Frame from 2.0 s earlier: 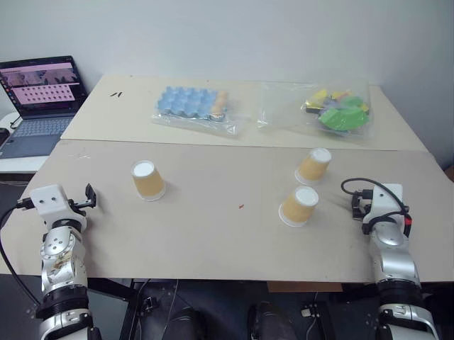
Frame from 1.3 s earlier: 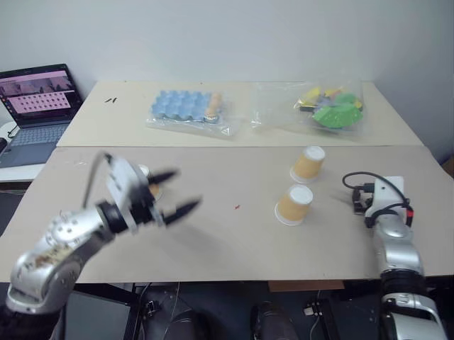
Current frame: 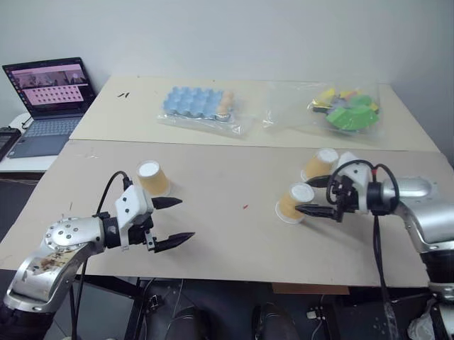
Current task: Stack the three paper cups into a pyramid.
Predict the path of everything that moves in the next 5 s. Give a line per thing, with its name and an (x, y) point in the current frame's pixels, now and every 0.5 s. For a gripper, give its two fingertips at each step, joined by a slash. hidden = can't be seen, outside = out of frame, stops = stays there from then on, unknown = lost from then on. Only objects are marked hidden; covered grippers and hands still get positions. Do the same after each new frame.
tan paper cup: (295, 203) (294, 203) (236, 197) (223, 205) (223, 205) (220, 205) (220, 206) stops
tan paper cup: (314, 166) (314, 166) (314, 166) (314, 166) (314, 166) (314, 166) (314, 164) (314, 163) (276, 158) (252, 180) (257, 194)
left gripper: (196, 233)/(183, 201) (194, 231)/(181, 200) (195, 228)/(181, 197) (194, 228)/(181, 198) (194, 226)/(180, 195) stops
right gripper: (294, 208)/(304, 183) (288, 204)/(300, 183) (231, 201)/(237, 174) (217, 210)/(219, 184) (288, 204)/(306, 189) (309, 188)/(331, 177) (306, 166)/(327, 156) (302, 144)/(323, 136) (258, 143)/(274, 128) (229, 171)/(241, 154) (234, 188)/(244, 171)

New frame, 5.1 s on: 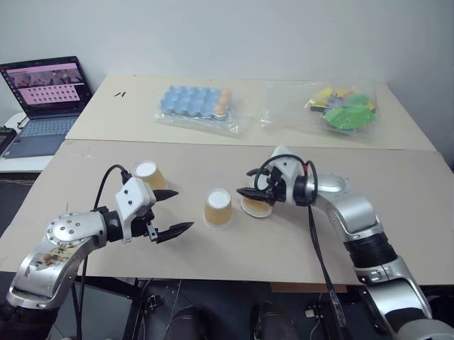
tan paper cup: (260, 195) (262, 208) (260, 210) (250, 212) stops
tan paper cup: (150, 180) (150, 180) (150, 180) (150, 180) (150, 180) (150, 180) (152, 180) (154, 179) (156, 180) (164, 172) (199, 125)
left gripper: (194, 222)/(179, 193) (194, 221)/(179, 191) (194, 221)/(179, 191) (193, 220)/(178, 191) (192, 219)/(176, 190) (177, 212)/(155, 189) (166, 197)/(137, 181) (172, 183)/(142, 169) (178, 171)/(156, 158) (184, 161)/(166, 150) (226, 119)/(211, 97)
right gripper: (236, 190)/(246, 174) (238, 202)/(248, 185) (236, 205)/(245, 187) (226, 209)/(233, 190) (229, 205)/(238, 182) (246, 194)/(257, 166) (272, 180)/(286, 152) (285, 179)/(302, 152) (277, 194)/(291, 168) (274, 199)/(288, 172) (272, 197)/(287, 171)

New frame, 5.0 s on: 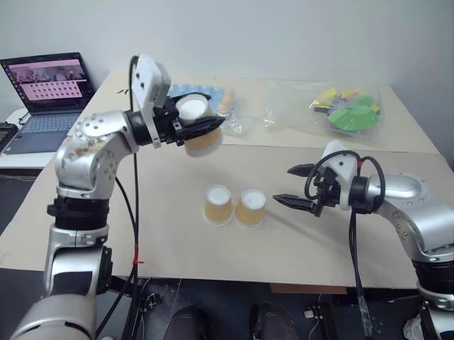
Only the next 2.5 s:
tan paper cup: (199, 125) (224, 149) (236, 170) (237, 179) (239, 180) (235, 180)
left gripper: (226, 119)/(211, 97) (251, 149)/(246, 127) (261, 173)/(259, 151) (262, 185)/(261, 161) (267, 189)/(265, 160) (239, 93)/(226, 73)

